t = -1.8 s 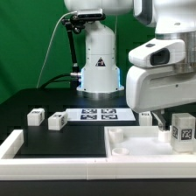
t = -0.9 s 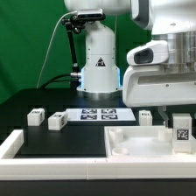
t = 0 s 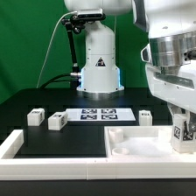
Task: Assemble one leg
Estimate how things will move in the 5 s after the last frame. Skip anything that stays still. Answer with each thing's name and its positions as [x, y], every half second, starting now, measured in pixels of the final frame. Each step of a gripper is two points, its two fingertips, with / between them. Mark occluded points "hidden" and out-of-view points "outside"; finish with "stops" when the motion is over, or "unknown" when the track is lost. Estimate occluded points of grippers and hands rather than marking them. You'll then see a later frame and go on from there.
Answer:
gripper: [180, 126]/[190, 130] [184, 124]/[191, 131] [176, 124]/outside [172, 128]/outside [169, 131]/outside [177, 131]/[193, 129] [175, 130]/[192, 130] [177, 129]/[192, 132] [180, 128]/[188, 134] [182, 128]/[185, 136] [178, 126]/[190, 140]

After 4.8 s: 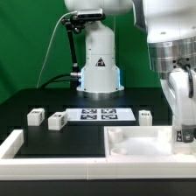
gripper: [180, 126]/[187, 139] [173, 127]/[194, 139] [168, 129]/outside [161, 134]/outside [171, 134]/[189, 134] [172, 133]/[189, 135] [174, 132]/[185, 137] [179, 131]/[182, 137] [177, 129]/[185, 140] [170, 129]/outside [165, 132]/outside

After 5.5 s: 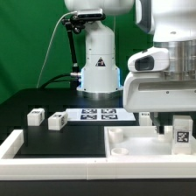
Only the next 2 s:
white table leg with tags: [183, 136] [180, 136] [172, 135] [169, 135] [169, 135]
white square tabletop: [152, 145] [151, 144] [143, 142] [140, 143] [140, 143]
gripper: [164, 134]/outside [172, 133]/[189, 133] [162, 132]/[177, 134] [155, 131]/[184, 135] [152, 131]/[187, 135]

